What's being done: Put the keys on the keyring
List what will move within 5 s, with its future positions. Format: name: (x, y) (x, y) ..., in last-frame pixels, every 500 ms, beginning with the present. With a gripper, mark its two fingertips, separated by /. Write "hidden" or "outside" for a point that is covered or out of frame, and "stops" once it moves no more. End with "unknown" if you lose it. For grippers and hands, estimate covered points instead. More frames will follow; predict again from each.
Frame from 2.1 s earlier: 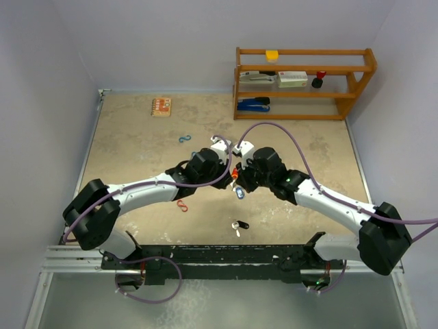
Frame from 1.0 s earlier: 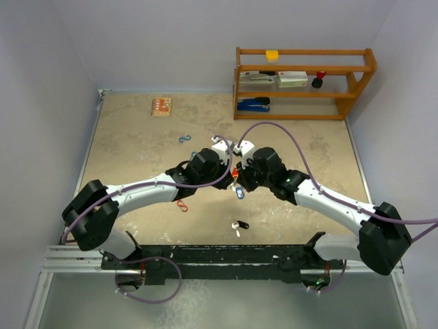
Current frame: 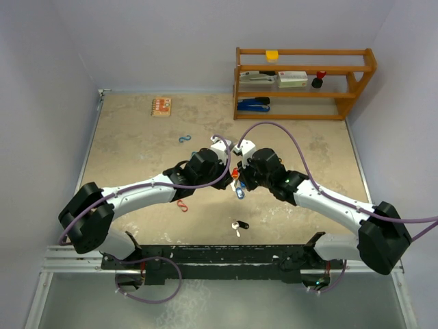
key with yellow tag: (236, 178) (237, 179) (241, 175) (246, 171) (250, 167) (264, 165) (275, 164) hidden (275, 164) stops
black S-shaped clip: (232, 180) (233, 181) (239, 178) (245, 174) (250, 170) (264, 164) (275, 160) hidden (275, 160) stops
robot's left gripper: (232, 180)/(233, 180) (231, 179)/(234, 181) (219, 166)/(234, 171) (208, 164)/(224, 167) (201, 164)/(218, 165) (200, 166)/(218, 167) (199, 166)/(217, 168) (187, 165)/(206, 164) (175, 164)/(193, 160) stops
robot's right gripper: (239, 178)/(239, 178) (240, 176)/(240, 176) (242, 174)/(242, 174) (244, 172)/(244, 172) (255, 166)/(255, 166) (264, 148)/(264, 148) (262, 144)/(276, 143) (235, 178)/(249, 173) (235, 196)/(245, 192) (237, 196)/(245, 193) (238, 193)/(243, 191)

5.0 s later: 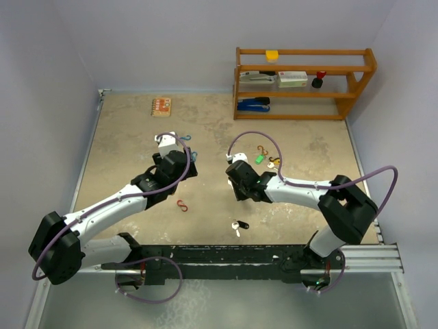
key with blue tag: hidden (237, 188) hidden hidden (240, 178) stops
robot's left gripper: (174, 166)/(192, 163) (174, 166)/(192, 163) (172, 173)/(190, 169) (164, 195)/(181, 186) (174, 203)/(190, 195) (180, 200)/(196, 192) (179, 201)/(195, 195) (182, 204)/(197, 200) (182, 206)/(193, 204) (183, 206)/(189, 205) (186, 205)/(187, 205)
robot's right gripper: (238, 193)/(243, 191) (243, 188)/(243, 188) (242, 172)/(242, 172) (243, 169)/(243, 169) (242, 170)/(242, 170) (245, 172)/(245, 172) stops

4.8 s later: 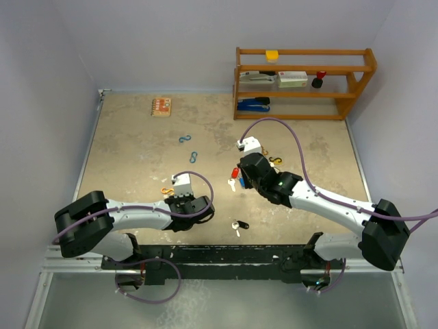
key with blue tag: (242, 181) (238, 182) (234, 185) (230, 188) (229, 188) (229, 186) (230, 184) stops
robot's left gripper: (186, 205)/(187, 205) (187, 200)/(188, 200) (203, 189)/(205, 189) (219, 185)/(220, 185) (221, 184)/(222, 184) (220, 183)/(221, 183) stops
robot's right gripper: (246, 173)/(246, 173) (244, 174)/(244, 174) (232, 177)/(232, 177) (227, 181)/(227, 181) (226, 182)/(226, 182) (228, 180)/(228, 180) (228, 178)/(228, 178) (228, 176)/(228, 176) stops

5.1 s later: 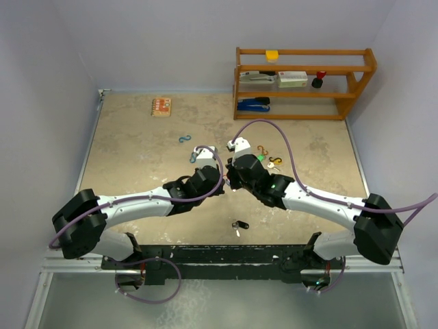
key with blue tag: (229, 182) (229, 182) (229, 182) (229, 182) hidden hidden (229, 173) hidden hidden hidden hidden
red S-shaped clip: (224, 178) (224, 180) (224, 181) (226, 182) hidden hidden (224, 184) hidden (238, 170) (255, 157) (265, 150)
robot's left gripper: (223, 180)/(224, 180) (223, 182)/(224, 182) (222, 184)/(223, 184) (220, 184)/(226, 185) (217, 182)/(230, 182) (215, 180)/(228, 180) (200, 179)/(214, 176) (198, 179)/(213, 175) (196, 179)/(210, 176) (191, 181)/(208, 177) (181, 180)/(200, 173)
robot's right gripper: (227, 174)/(227, 174) (227, 174)/(227, 174) (227, 174)/(227, 174) (228, 173)/(228, 173) (229, 173)/(229, 173) (229, 173)/(229, 173) (231, 172)/(231, 172) (233, 172)/(233, 172) (246, 158)/(246, 158) (270, 140)/(270, 140) (274, 142)/(275, 142)

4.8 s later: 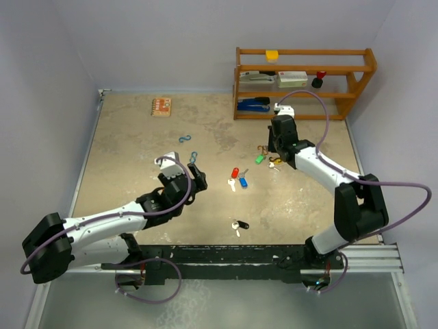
robot's left gripper: (184, 179)/(203, 173) (174, 183)/(193, 174) (167, 187)/(186, 176) (170, 195)/(189, 185) (169, 193)/(187, 183) (171, 189)/(189, 179) (173, 183)/(191, 173) (171, 179)/(189, 169) (169, 158)/(187, 147) (166, 166)/(185, 156) (166, 167)/(185, 157)
robot's right gripper: (273, 143)/(273, 143) (266, 141)/(285, 142) (237, 161)/(256, 155) (233, 178)/(250, 171) (232, 188)/(248, 179) (232, 195)/(248, 186) (230, 202)/(245, 192) (228, 216)/(239, 208) (230, 221)/(236, 217) (232, 222)/(236, 219) (233, 218)/(233, 218)

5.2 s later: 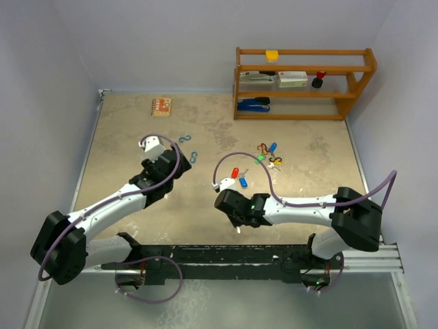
robot's left gripper: (165, 168)/(184, 158) (159, 176)/(177, 166) (157, 184)/(175, 175) (158, 186)/(175, 178) (159, 186)/(174, 180) (162, 184)/(173, 180) (166, 182)/(173, 180) (168, 182)/(176, 179) (172, 181)/(174, 180) (174, 180)/(175, 180) (191, 178)/(192, 178)
robot's right gripper: (234, 217)/(234, 217) (228, 200)/(228, 200) (230, 181)/(230, 181) (228, 179)/(228, 179) (228, 179)/(228, 179) (228, 179)/(228, 179) (228, 179)/(228, 179) stops

